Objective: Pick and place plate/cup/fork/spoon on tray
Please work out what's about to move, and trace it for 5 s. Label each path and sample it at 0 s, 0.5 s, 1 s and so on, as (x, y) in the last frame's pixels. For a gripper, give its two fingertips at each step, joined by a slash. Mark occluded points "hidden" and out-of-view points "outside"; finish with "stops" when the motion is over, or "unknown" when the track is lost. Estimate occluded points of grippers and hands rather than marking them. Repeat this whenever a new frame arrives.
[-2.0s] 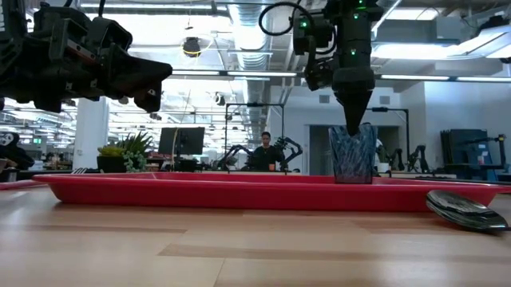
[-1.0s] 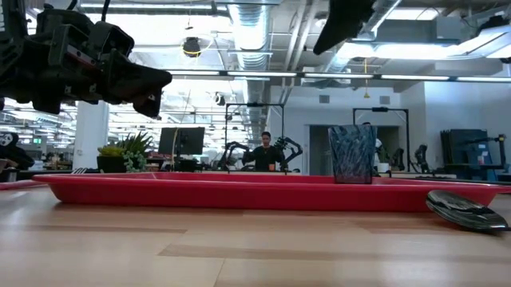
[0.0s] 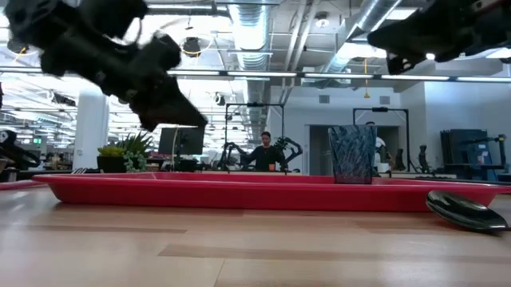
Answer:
fork with pink handle: (42, 181) (42, 181) (42, 181) (42, 181) (43, 181) (54, 170) (112, 156) (146, 158) (145, 168) (144, 173) (144, 176)
robot's left gripper: (205, 128)/(206, 127) (103, 130)/(108, 131) (62, 156)/(66, 158) (37, 177)/(50, 183) (46, 186)/(50, 187) (70, 170)/(72, 170) (161, 113)/(164, 111) (155, 162)/(158, 161) (140, 174)/(144, 174) (140, 175)/(143, 175) (145, 184)/(149, 184)
robot's right gripper: (370, 40)/(370, 41) (393, 45)/(392, 45) (434, 20)/(432, 21) (437, 19)/(435, 20) (437, 19)/(434, 20) (431, 22)/(429, 22) (374, 32)/(373, 33) (378, 32)/(377, 33) (389, 34)/(388, 35) (388, 37)/(387, 37) (389, 40)/(387, 41)

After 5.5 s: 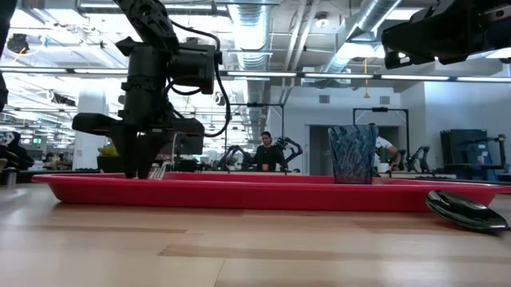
fork with pink handle: (144, 179) (148, 178) (151, 178) (151, 178) (151, 178) (151, 178) (151, 178) (152, 178) (154, 178) (159, 178) (159, 178)
dark brown plate: hidden hidden hidden hidden hidden hidden hidden hidden (8, 179) (5, 129) (64, 69)
robot's left gripper: (134, 184)/(138, 184) (132, 183)/(144, 184) (144, 161)/(154, 163) (122, 120)/(124, 118) outside outside outside outside outside outside (66, 24)/(66, 24)
robot's right gripper: (389, 41)/(388, 41) (391, 40)/(389, 41) (391, 41)/(389, 41) (391, 44)/(390, 44) (391, 41)/(389, 42) (387, 47)/(385, 47) (387, 50)/(386, 50) stops

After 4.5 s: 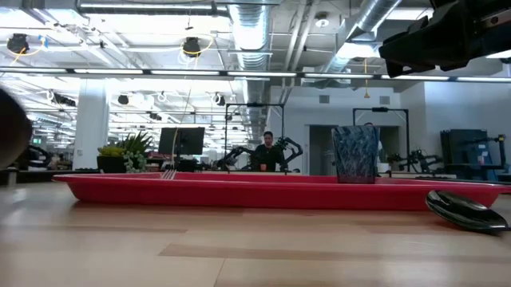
dark brown plate: (5, 129) (64, 69) (189, 96) (267, 118) (272, 137) (274, 157) (280, 159) (285, 163) (290, 169) (290, 173) (291, 175)
robot's left gripper: outside (66, 24)/(66, 24) (241, 53)/(241, 53) (280, 100)/(280, 100) (280, 130)/(280, 130) (290, 149)/(290, 149) (297, 154)/(297, 154) (310, 156)/(310, 156) (310, 168)/(311, 167) (304, 171)/(309, 168) (300, 128)/(304, 125)
robot's right gripper: (386, 53)/(385, 54) (386, 53)/(385, 54) (399, 48)/(398, 49) (424, 34)/(423, 35) stops

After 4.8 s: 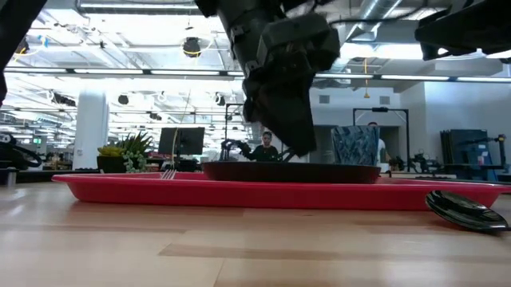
dark brown plate: (291, 175) (291, 175) (291, 175) (291, 175) (291, 175) (286, 174) (276, 174) stops
metal spoon: (481, 214) (481, 214) (481, 214) (481, 214) (475, 215) (457, 216) (422, 195) (349, 130) (281, 86) (234, 65) (224, 56)
red plastic tray: (283, 191) (283, 191) (283, 191) (283, 191) (283, 191) (276, 191) (260, 191) stops
blue textured cup: (356, 157) (356, 157) (356, 157) (356, 157) (356, 157) (353, 157) (345, 157) stops
robot's left gripper: (303, 156)/(309, 152) (313, 127)/(315, 126) (297, 64)/(297, 63) (211, 30)/(211, 30) (195, 25)/(195, 25) (193, 29)/(193, 29) (191, 38)/(191, 38) (181, 40)/(179, 37) (210, 47)/(210, 35) (209, 53)/(217, 43) (208, 52)/(218, 47)
robot's right gripper: (424, 36)/(423, 37) (432, 38)/(431, 39) (430, 68)/(428, 69) (474, 141)/(470, 146) (486, 222)/(481, 235) (428, 222)/(428, 230) (425, 222)/(425, 223) (362, 114)/(362, 114) (286, 54)/(286, 54) (255, 26)/(255, 26) (247, 17)/(247, 17)

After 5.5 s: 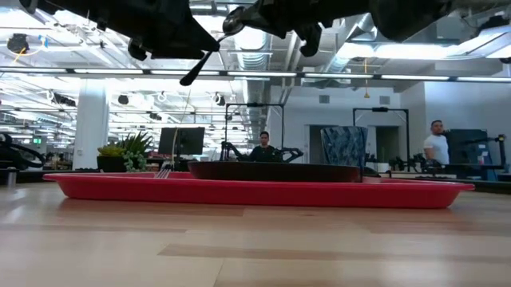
metal spoon: (214, 45) (205, 41) (192, 44) (190, 42) (193, 43) (193, 48) (191, 51) (190, 52) (190, 59) (184, 85) (172, 121)
robot's left gripper: (206, 57)/(219, 51) (200, 57)/(212, 55) (194, 66)/(205, 70) (191, 50)/(202, 55) (193, 55)/(207, 60) (187, 63)/(200, 69) (188, 58)/(199, 63) (196, 64)/(197, 65) (199, 70)/(199, 70) (185, 90)/(185, 90) (194, 119)/(195, 118)
robot's right gripper: (241, 14)/(241, 14) (241, 11)/(241, 11) (225, 20)/(225, 20) (228, 19)/(228, 19) (230, 14)/(230, 14) (228, 20)/(228, 20) (228, 24)/(228, 24) (227, 26)/(227, 26) (225, 24)/(232, 29) (286, 14)/(291, 16) (309, 69)/(309, 69)

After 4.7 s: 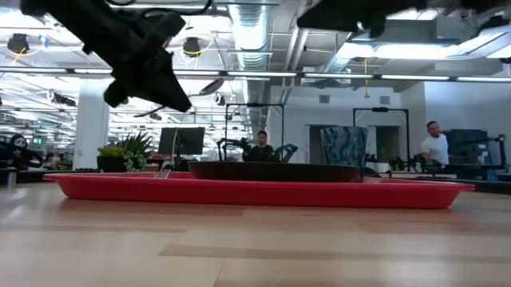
metal spoon: (180, 98) (167, 137) (164, 169) (166, 178) (171, 179) stops
robot's left gripper: (187, 108)/(187, 108) (187, 134)/(187, 134) (177, 174)/(177, 174) (171, 184)/(171, 184) (173, 185)/(173, 185) (170, 185)/(174, 185) (169, 179)/(174, 178) (165, 133)/(165, 133) (77, 176)/(77, 176) (88, 188)/(88, 188) (77, 189)/(77, 189)
robot's right gripper: (297, 24)/(298, 24) (320, 69)/(320, 69) (347, 77)/(347, 77) (348, 71)/(348, 71) (348, 72)/(348, 72) (350, 70)/(350, 71) (350, 70)/(350, 71) (361, 89)/(361, 89) (460, 155)/(460, 155) (465, 199)/(465, 199) (459, 197)/(459, 197)

